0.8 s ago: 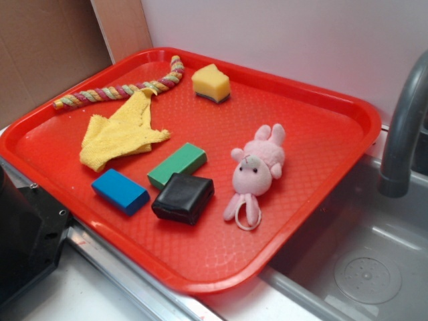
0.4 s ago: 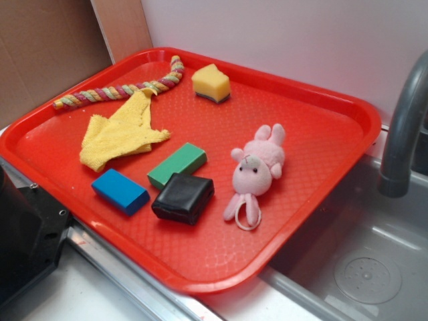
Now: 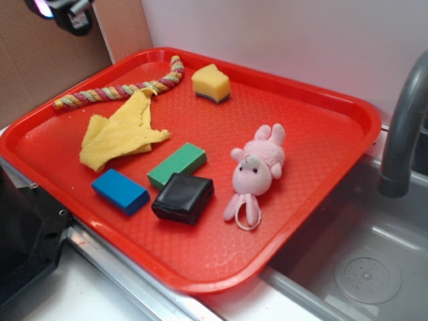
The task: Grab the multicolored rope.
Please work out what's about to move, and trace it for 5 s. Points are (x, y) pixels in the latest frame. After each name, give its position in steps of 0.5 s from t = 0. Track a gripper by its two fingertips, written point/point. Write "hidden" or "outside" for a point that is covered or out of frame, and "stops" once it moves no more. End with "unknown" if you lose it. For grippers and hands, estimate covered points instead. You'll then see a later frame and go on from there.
multicolored rope: (128, 90) (128, 90) (127, 91) (127, 93) (137, 89) (150, 84) (158, 81) stops
yellow cloth: (122, 132) (122, 133) (122, 133) (122, 133) (129, 124) (137, 113) (142, 106) stops
robot's right gripper: (60, 21)/(85, 33) (117, 50)/(140, 68) (143, 80)/(163, 98) (141, 91)/(157, 104) (143, 91)/(153, 98) (150, 21)/(163, 25) (143, 28)/(169, 39) (121, 53)/(146, 66) (104, 66)/(118, 82) (82, 94)/(93, 111) (87, 106)/(97, 127)

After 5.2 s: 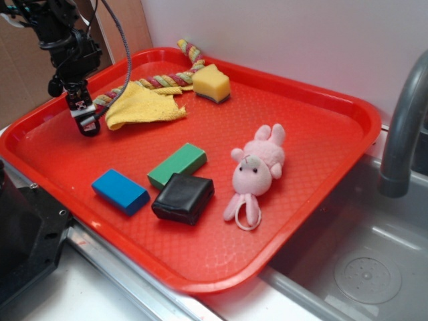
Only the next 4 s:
multicolored rope: (158, 81) (158, 81) (158, 81) (158, 81) (158, 81) (158, 81) (193, 73) (191, 36) (187, 3)
yellow cloth: (142, 106) (142, 106) (142, 106) (142, 106) (142, 106) (142, 106) (171, 106) (167, 112) (166, 113)
yellow sponge: (211, 84) (211, 84) (211, 84) (211, 84) (211, 84) (211, 84) (247, 89) stops
robot's right gripper: (88, 106)/(97, 128) (88, 107)/(97, 127) (87, 108)/(95, 125) (91, 107)/(101, 125) (95, 105)/(103, 117) (98, 106)/(104, 112) (145, 73)/(156, 80) outside outside

